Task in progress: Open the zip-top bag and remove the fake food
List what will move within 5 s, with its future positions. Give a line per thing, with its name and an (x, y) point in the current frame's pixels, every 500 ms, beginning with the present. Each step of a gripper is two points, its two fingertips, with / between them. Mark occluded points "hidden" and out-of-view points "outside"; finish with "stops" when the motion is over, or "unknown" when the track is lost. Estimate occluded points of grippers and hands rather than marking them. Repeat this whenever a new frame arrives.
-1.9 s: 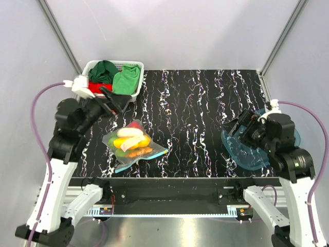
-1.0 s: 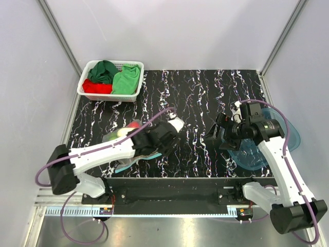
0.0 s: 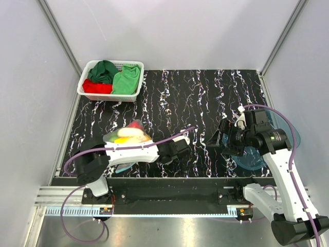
clear zip-top bag: (133, 146) (137, 147) (151, 149) (155, 150) (158, 150) (159, 150) (158, 149) (159, 149) (160, 148) (162, 146) (167, 141)
orange fake ginger root: hidden hidden (148, 157) (156, 152) (155, 152) (155, 152) (154, 151) (154, 151) (155, 150) (158, 151) (162, 147)
white fake radish: (129, 133) (132, 135) hidden hidden (166, 140) (167, 141) (167, 142) (168, 142) (169, 142) (169, 137) (170, 134)
yellow-orange fake mango: (125, 143) hidden (143, 148) (153, 150) (156, 147) (157, 146) (156, 145) (156, 145) (157, 144) (159, 144) (163, 142)
yellow fake lemon: (143, 141) hidden (155, 146) (172, 147) (174, 149) (175, 151) (174, 151) (174, 152) (175, 151) (177, 146) (180, 141)
red fake pepper: (134, 128) (138, 129) hidden hidden (179, 146) (182, 149) (182, 149) (182, 150) (183, 149) (184, 141) hidden
light green fake starfruit: hidden hidden hidden (156, 163) (158, 163) (159, 163) (158, 163) (158, 163) (159, 163) (165, 160) (170, 158)
robot's left gripper: (158, 151)/(160, 153) (164, 149)/(164, 149) (174, 144)/(174, 144) (173, 134)/(173, 134) (170, 131)/(170, 131) (170, 130)/(170, 130) (168, 130)/(168, 130) (168, 122)/(173, 126) (171, 124)/(172, 125) (170, 123)/(171, 123) (158, 135)/(159, 135)
robot's right gripper: (208, 144)/(222, 151) (205, 141)/(218, 146) (195, 137)/(202, 134) (186, 133)/(187, 127) (176, 128)/(176, 125) (172, 128)/(172, 128) (173, 130)/(173, 130) (172, 130)/(172, 130) (172, 130)/(172, 130) (171, 125)/(171, 125) (179, 116)/(179, 116)

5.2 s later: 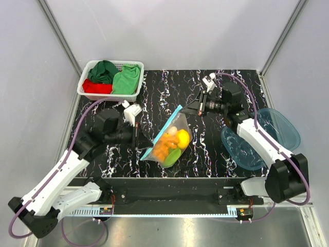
clear zip-top bag: (169, 139) (168, 135) (174, 136) (179, 135) (179, 135) (179, 135) (175, 132) (173, 131) (173, 131) (170, 132) (166, 132)
orange fake ginger root: (164, 145) (165, 141) (173, 139) (177, 138) (178, 138) (177, 139) (170, 141) (170, 136) (170, 138) (168, 140) (166, 141)
white fake radish: (171, 133) (168, 128) (173, 126) (177, 125) (177, 125) (178, 125) (175, 123) hidden (177, 126) (172, 125) (164, 124)
yellow-orange fake mango: (164, 141) (164, 136) (169, 134) (174, 133) (175, 133) (175, 134) (168, 136) (167, 132) (167, 132) (164, 132) (158, 133)
yellow fake lemon: (182, 138) (178, 134) (185, 133) (189, 134) (189, 134) (189, 135) (185, 132) (186, 135) (186, 136) (182, 135) (174, 131)
red fake pepper: hidden hidden hidden hidden hidden hidden hidden (190, 136) (191, 136) (184, 133) hidden
round bumpy green fake fruit: hidden hidden (163, 152) (164, 150) (164, 150) (164, 150) (163, 149) (164, 147) (166, 149) (159, 150) (149, 146)
light green fake starfruit: (172, 156) (169, 152) (174, 150) (176, 148) (176, 148) (176, 149) (173, 148) (172, 147) (174, 149) (169, 150) (159, 148)
robot's left gripper: (153, 144)/(153, 144) (152, 150)/(152, 150) (166, 139)/(166, 140) (170, 142)/(171, 142) (172, 143)/(172, 143) (172, 143)/(172, 144) (172, 130)/(180, 132) (169, 121)/(178, 122) (160, 106)/(172, 108) (160, 118)/(160, 118) (158, 128)/(158, 128)
robot's right gripper: (181, 111)/(181, 111) (179, 107)/(179, 107) (188, 111)/(198, 117) (198, 121)/(209, 130) (199, 115)/(209, 124) (198, 120)/(204, 125) (189, 119)/(189, 119) (184, 119)/(184, 119) (183, 124)/(183, 124) (182, 127)/(182, 127) (192, 128)/(199, 128)

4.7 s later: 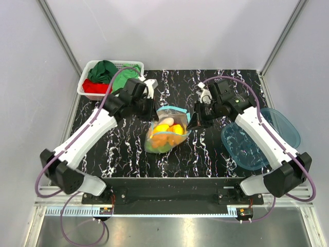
clear zip-top bag: (168, 130) (165, 134) (167, 134) (167, 135) (167, 136) (166, 136) (166, 137) (167, 137) stops
orange fake ginger root: (166, 140) (166, 142) (169, 143) (172, 143) (172, 143) (171, 144) (170, 145) (172, 145) (174, 146) stops
white fake radish: (166, 123) (163, 125) (164, 126) (161, 130) (159, 132) (158, 132) (157, 133) (157, 134) stops
yellow-orange fake mango: (159, 131) (156, 135) (159, 137) (161, 138) (162, 138) (161, 139) (161, 140) (162, 140) (163, 141) stops
light green fake starfruit: (162, 148) (157, 148) (159, 148) (160, 149) (158, 147) (156, 148) (156, 149) (158, 150) (160, 151) stops
robot's left gripper: (158, 119)/(158, 119) (161, 127)/(161, 127) (167, 125)/(167, 125) (170, 127)/(170, 127) (173, 126)/(173, 126) (175, 125)/(175, 125) (174, 127)/(174, 127) (176, 127)/(176, 127) (175, 128)/(175, 128) (176, 129)/(176, 129) (178, 130)/(178, 130)
robot's right gripper: (188, 129)/(188, 129) (188, 126)/(197, 127) (177, 132)/(185, 134) (176, 134)/(183, 136) (177, 138)/(188, 141) (179, 139)/(181, 140) (180, 134)/(180, 134) (183, 122)/(183, 122) (189, 129)/(189, 129) (182, 131)/(185, 132) (181, 141)/(187, 144)

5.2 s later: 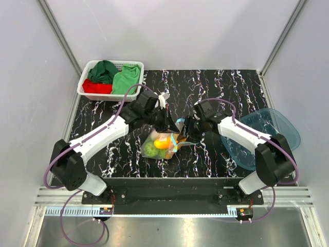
clear zip-top bag: (168, 140) (167, 140) (168, 140) (166, 140) (165, 140) (165, 140) (166, 140) (167, 140) (166, 142) (166, 145) (162, 147)
orange fake ginger root: (176, 147) (177, 142) (186, 131) (223, 133) (250, 142) (260, 146) (263, 148) hidden (263, 148) stops
yellow-orange fake mango: (164, 143) (164, 143) (164, 143) (163, 144) (162, 145) (163, 145) (165, 145) (167, 145) (167, 150) (165, 155) (160, 157)
round bumpy green fake fruit: (151, 150) (150, 151) (150, 152) (148, 152) (147, 151) (147, 151) (148, 151) (152, 153) (149, 151) (148, 150) (144, 147)
light green fake starfruit: (161, 153) (161, 153) (162, 153) (160, 153) (158, 154) (158, 154) (159, 154) (163, 153) (160, 155) (158, 152) (154, 151)
robot's left gripper: (179, 132)/(179, 132) (179, 133)/(179, 133) (174, 134)/(174, 134) (169, 132)/(169, 132) (168, 133)/(168, 133) (168, 133)/(168, 133) (170, 132)/(170, 132) (172, 129)/(172, 129) (176, 129)/(176, 129) (178, 136)/(178, 136) (176, 142)/(176, 142)
robot's right gripper: (178, 140)/(185, 142) (183, 137)/(183, 137) (194, 122)/(194, 122) (239, 130)/(239, 130) (260, 135)/(262, 136) (225, 125)/(240, 128) (181, 128)/(186, 129) (169, 131)/(173, 132) (167, 143)/(176, 144) (166, 152)/(175, 153) (162, 157)/(170, 161)

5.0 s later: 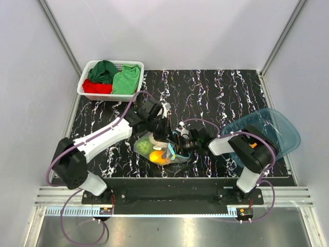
clear zip-top bag: (162, 147) (159, 148) (169, 145) (171, 146) (170, 147) (178, 143) (183, 142) (177, 141) (162, 140) (169, 140) (170, 141)
white fake radish: (158, 141) (156, 141) (161, 142) (164, 143) (165, 146) (175, 144) (194, 130) (227, 118) (247, 138) (241, 134) (242, 136)
yellow-orange fake mango: (160, 157) (158, 156) (174, 155) (178, 155) (176, 157) (183, 154) (185, 155) (176, 153) (160, 150) (169, 151) (171, 153)
yellow fake lemon: hidden hidden (180, 140) hidden hidden hidden (192, 144) (183, 142) (164, 138) (172, 139) (175, 139)
red fake pepper: hidden hidden (159, 137) (161, 138) (160, 139) (173, 136) (181, 138) (175, 137) (155, 136) (161, 136) (160, 138)
round bumpy green fake fruit: (144, 147) (141, 146) (151, 154) (155, 157) (158, 162) (164, 159) (171, 160) (162, 158) (142, 150) (150, 152) (151, 153)
light green fake starfruit: (154, 151) (150, 151) (162, 153) (167, 154) (168, 158) (173, 158) (180, 160) (172, 158) (152, 152) (161, 150) (162, 151)
robot's left gripper: (176, 142)/(176, 142) (173, 145)/(173, 145) (177, 138)/(177, 138) (182, 136)/(182, 136) (183, 138)/(183, 138) (171, 126)/(171, 126) (170, 130)/(170, 130) (164, 128)/(164, 128) (161, 128)/(161, 128) (167, 128)/(167, 128) (171, 130)/(171, 130)
robot's right gripper: (162, 157)/(170, 161) (165, 152)/(166, 154) (173, 145)/(175, 146) (171, 138)/(177, 143) (170, 136)/(175, 140) (180, 135)/(187, 137) (201, 119)/(209, 122) (237, 107)/(244, 113) (253, 128)/(262, 133) (243, 127)/(261, 136) (198, 124)/(215, 132)

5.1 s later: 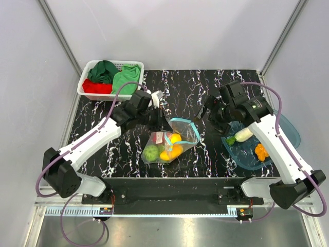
clear zip-top bag: (170, 141) (171, 143) (171, 144) (172, 146) (168, 150) (167, 151) (167, 150) (166, 148) (167, 146) stops
orange fake ginger root: (264, 151) (264, 151) hidden hidden (267, 145) (267, 145) (267, 146) (264, 149) (265, 149) (270, 148) (272, 144)
yellow-orange fake mango: (172, 153) (173, 154) (174, 156) (175, 158) (173, 160) (172, 159) (183, 146) (213, 137) (249, 146) (247, 154) (249, 156)
yellow fake lemon: (175, 139) (176, 139) (177, 142) (179, 144) (178, 151) (177, 154) (175, 151) (174, 144) stops
robot's left gripper: (172, 130)/(172, 130) (176, 132)/(176, 132) (179, 135)/(179, 135) (182, 137)/(182, 137) (182, 144)/(182, 144) (180, 146)/(180, 146) (175, 144)/(175, 144) (174, 139)/(174, 139) (173, 139)/(173, 139) (174, 138)/(174, 138) (177, 136)/(177, 136)
robot's right gripper: (193, 121)/(208, 132) (179, 128)/(180, 129) (180, 141)/(181, 143) (179, 147)/(184, 153) (174, 152)/(183, 161) (174, 155)/(180, 160) (182, 140)/(189, 144) (225, 126)/(232, 131) (251, 138)/(261, 146) (228, 130)/(244, 138) (181, 136)/(185, 137)

